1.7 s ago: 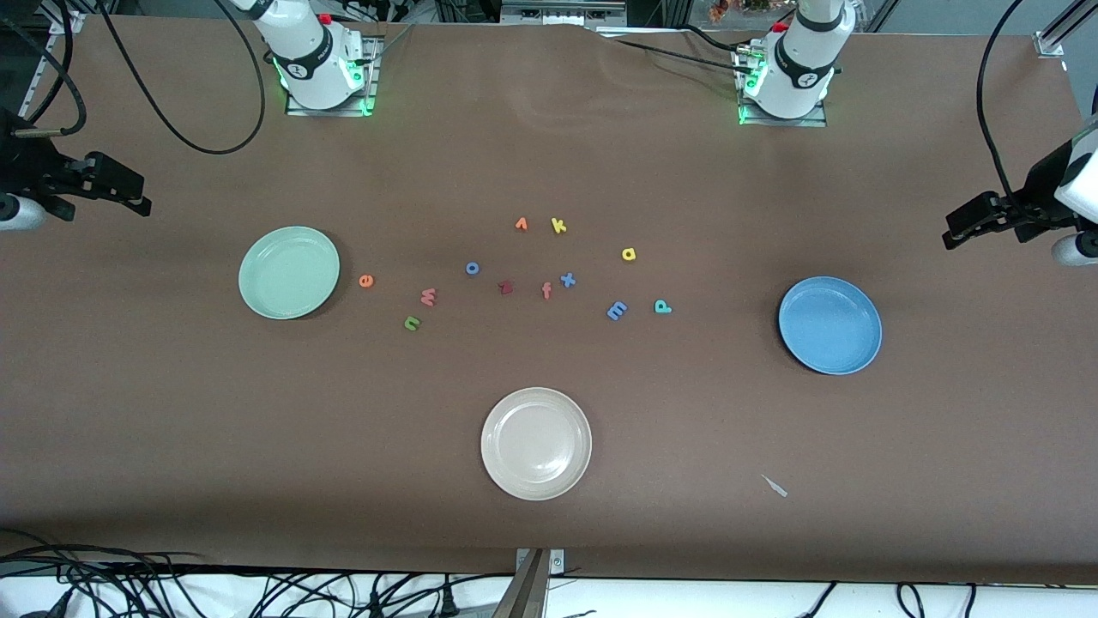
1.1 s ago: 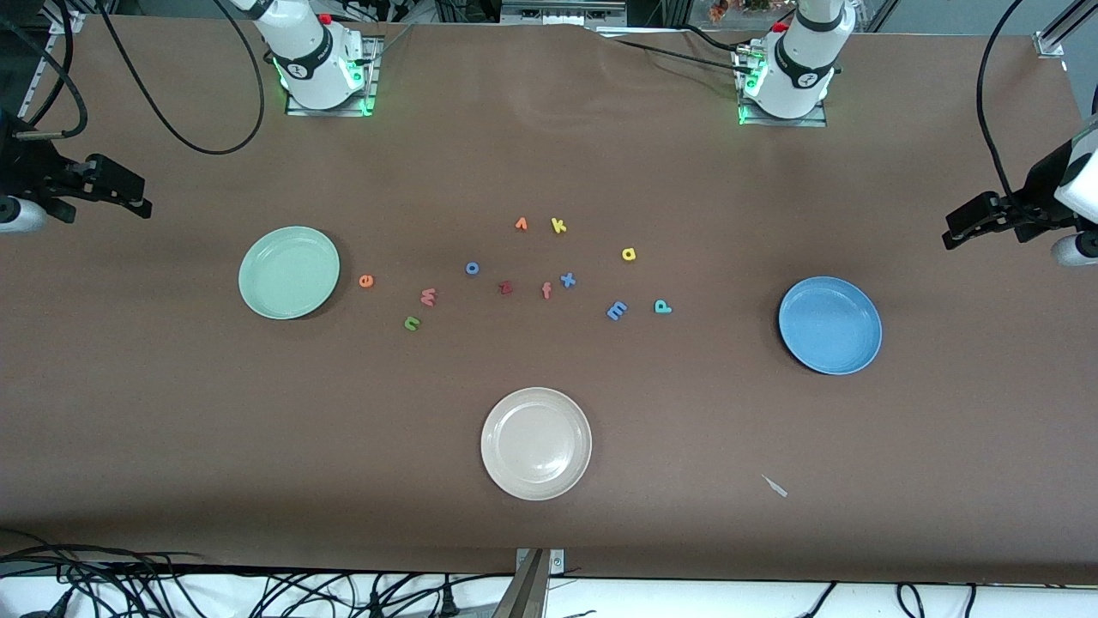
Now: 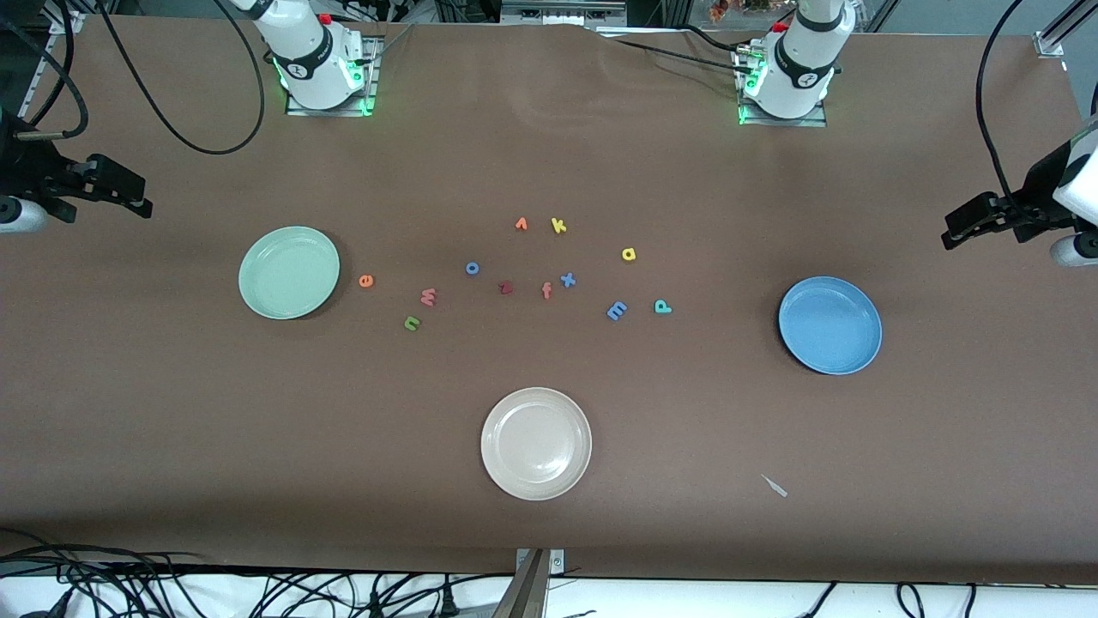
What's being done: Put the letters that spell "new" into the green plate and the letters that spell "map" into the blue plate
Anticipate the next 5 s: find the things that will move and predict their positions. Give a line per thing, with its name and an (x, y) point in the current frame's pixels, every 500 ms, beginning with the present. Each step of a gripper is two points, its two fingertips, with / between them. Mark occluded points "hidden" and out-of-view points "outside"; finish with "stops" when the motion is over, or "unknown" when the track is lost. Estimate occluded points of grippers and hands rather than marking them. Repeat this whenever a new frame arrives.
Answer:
robot's left gripper: (946, 242)/(1013, 236) (945, 242)/(1012, 236) (945, 242)/(1012, 236) (945, 242)/(1012, 236) (945, 242)/(1012, 236) (945, 242)/(1012, 236) (944, 242)/(1011, 236) (943, 242)/(1009, 236) (942, 242)/(1009, 236) (931, 242)/(998, 237) (811, 248)/(872, 242)
robot's right gripper: (77, 216)/(146, 211) (78, 215)/(147, 210) (78, 215)/(147, 210) (78, 215)/(147, 210) (79, 214)/(148, 209) (81, 211)/(149, 207) (80, 210)/(149, 206) (81, 209)/(149, 205) (81, 209)/(149, 204) (94, 211)/(160, 207) (180, 241)/(239, 235)

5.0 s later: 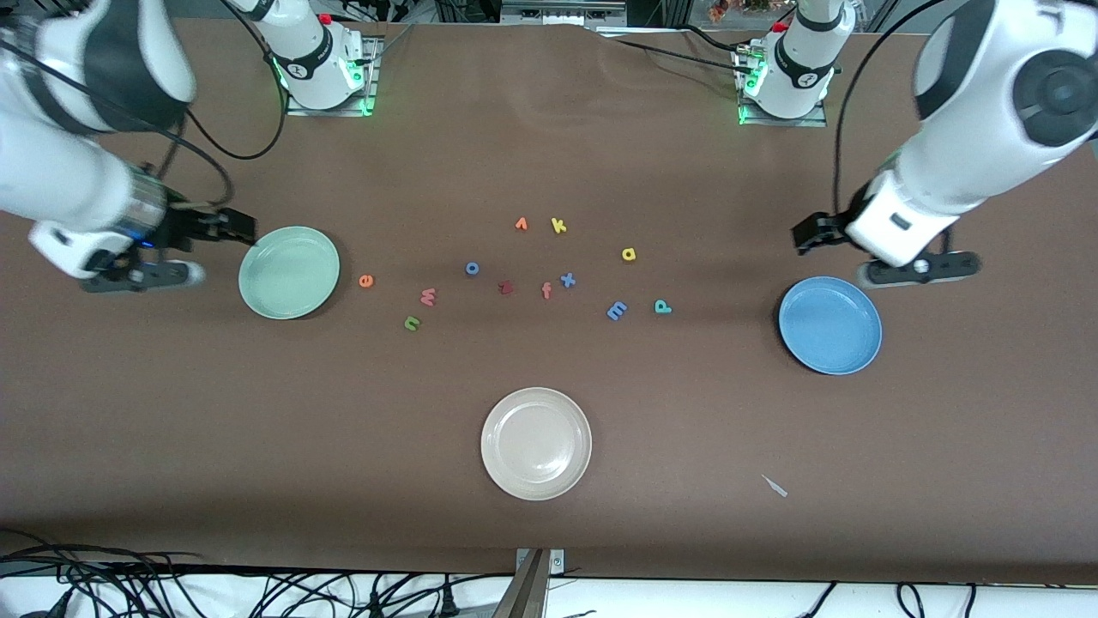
orange letter e: (365, 280) (365, 280) hidden hidden hidden hidden hidden hidden hidden hidden (292, 276)
robot's left gripper: (801, 248)/(862, 242) (704, 261)/(759, 264) (629, 282)/(678, 287) (602, 298)/(647, 307) (601, 306)/(644, 316) (598, 304)/(635, 314) (602, 305)/(627, 312) (606, 308)/(622, 313) (622, 321)/(635, 324) (681, 322)/(694, 325) (762, 313)/(775, 319)
robot's right gripper: (192, 245)/(251, 240) (306, 267)/(357, 280) (339, 270)/(376, 293) (358, 262)/(384, 289) (351, 265)/(374, 290) (359, 273)/(375, 293) (363, 282)/(371, 291) (298, 273)/(309, 281) (277, 269)/(288, 277) (276, 265)/(314, 287) (355, 284)/(399, 298)

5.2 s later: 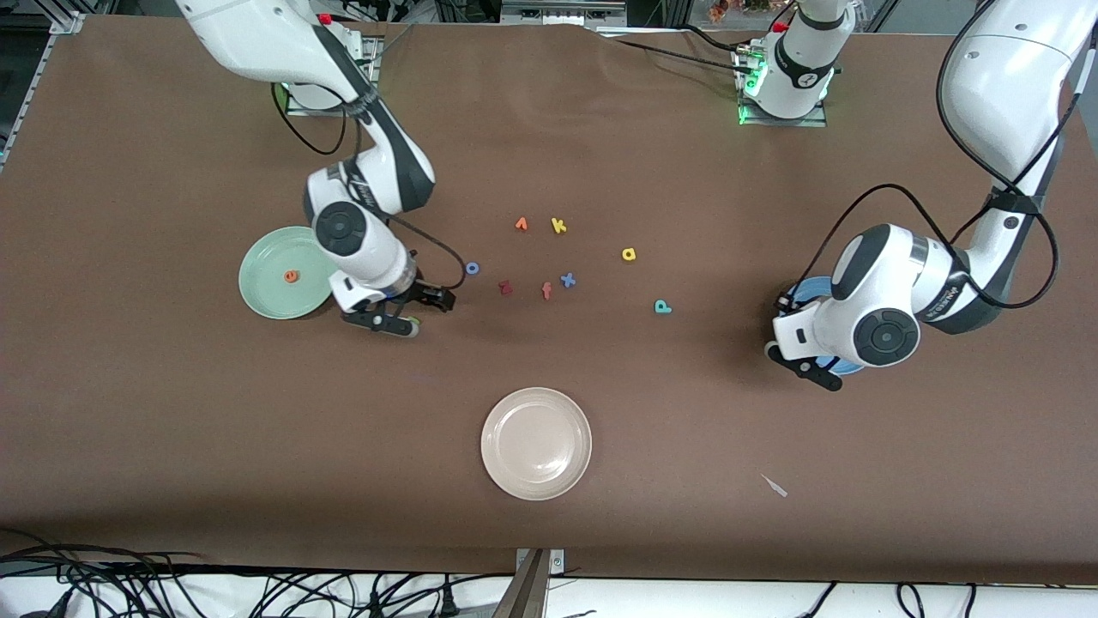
red letter w: hidden hidden (428, 297) (402, 297) (329, 286) (311, 270) hidden hidden hidden (309, 263) (309, 263)
robot's left gripper: (790, 309)/(802, 316) (822, 305)/(836, 313) (798, 302)/(840, 324) (750, 293)/(796, 305) (692, 281)/(735, 282) (640, 261)/(682, 253) (616, 253)/(655, 240) (610, 258)/(646, 246) (613, 257)/(636, 249) (617, 257)/(629, 253) (633, 266)/(645, 262)
robot's right gripper: (398, 297)/(440, 307) (420, 296)/(452, 304) (416, 291)/(445, 297) (415, 300)/(426, 303) (326, 286)/(339, 289) (297, 259)/(309, 261) (284, 261)/(320, 268) (317, 290)/(363, 300) (380, 314)/(416, 336) (406, 318)/(427, 333) (406, 325)/(416, 331)

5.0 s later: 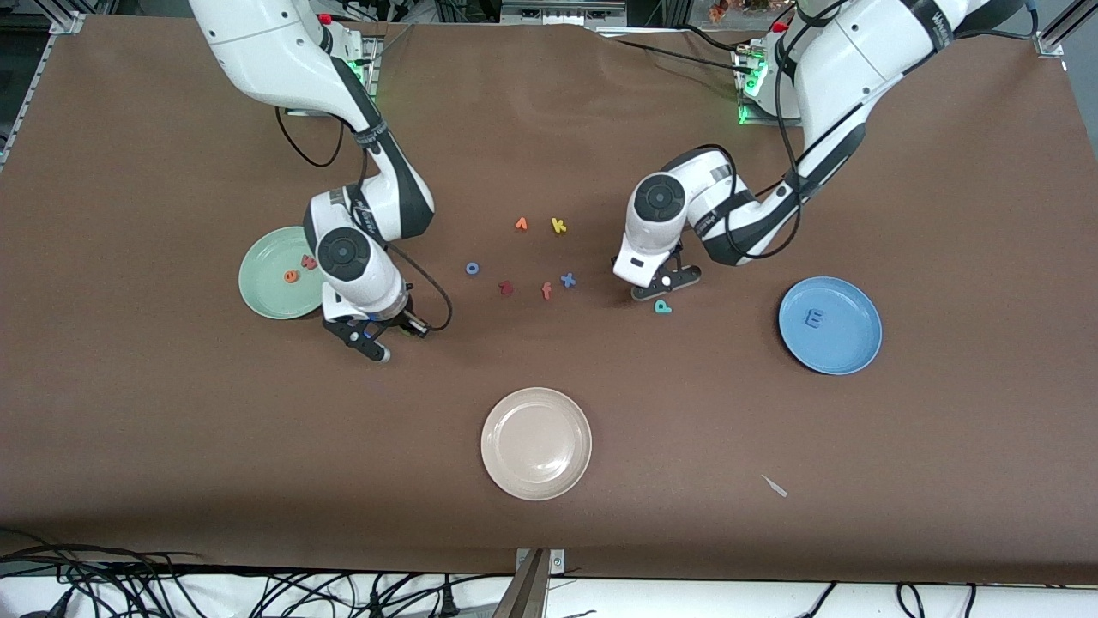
robot's left gripper: (637, 267)/(649, 263) (703, 288)/(717, 286) (784, 300)/(798, 303) (828, 305)/(847, 315) (774, 308)/(819, 321) (702, 310)/(747, 310) (649, 302)/(692, 294) (637, 301)/(678, 291) (644, 305)/(679, 298) stops
robot's right gripper: (403, 324)/(413, 331) (312, 301)/(324, 306) (271, 279)/(285, 283) (246, 277)/(289, 290) (201, 281)/(257, 288) (108, 270)/(173, 272) (82, 226)/(144, 226) (61, 205)/(130, 208) (68, 217)/(137, 219) (77, 220)/(145, 220) (78, 220)/(146, 220)

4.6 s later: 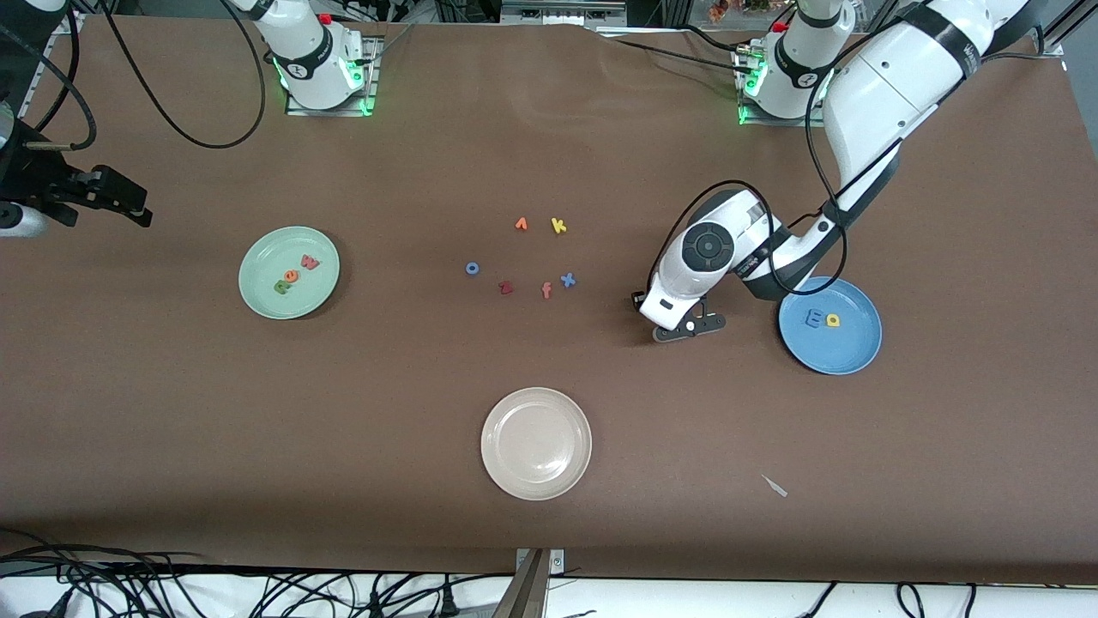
robot's left gripper: (647, 306)/(671, 301) (650, 307)/(671, 303) (652, 308)/(670, 304) (653, 308)/(669, 305) (655, 309)/(670, 306) (718, 317)/(735, 317) (802, 313)/(819, 318) (827, 309)/(854, 321) (849, 300)/(895, 319) (895, 293)/(948, 307) (928, 280)/(986, 284)

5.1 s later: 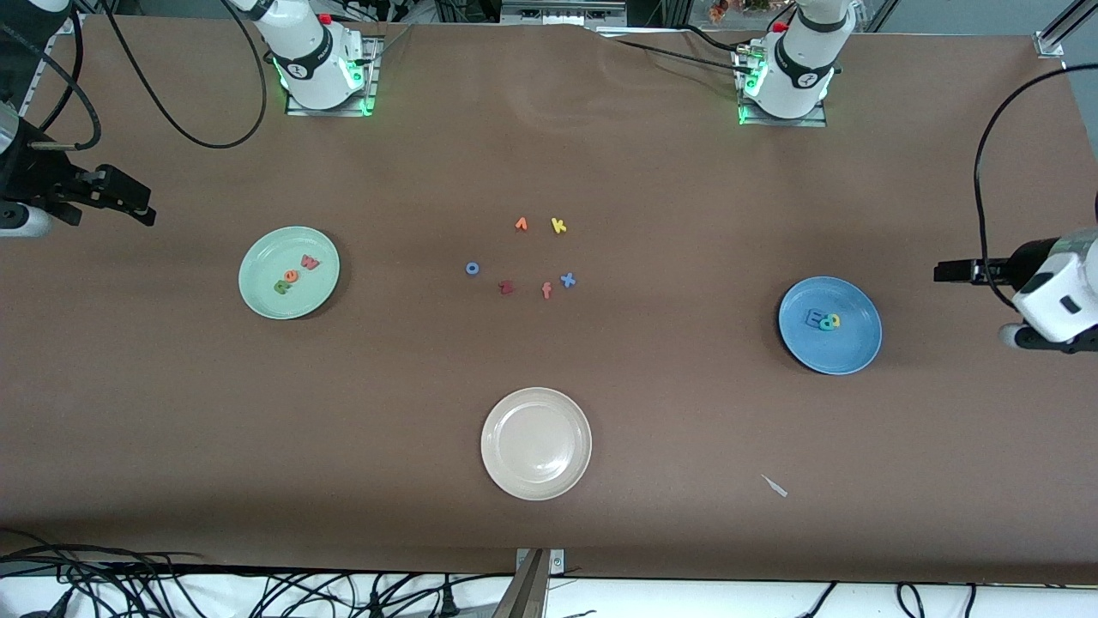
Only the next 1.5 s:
robot's left gripper: (937, 273)/(998, 275) (950, 238)/(1021, 241) (956, 200)/(1034, 204) (944, 210)/(1018, 214)

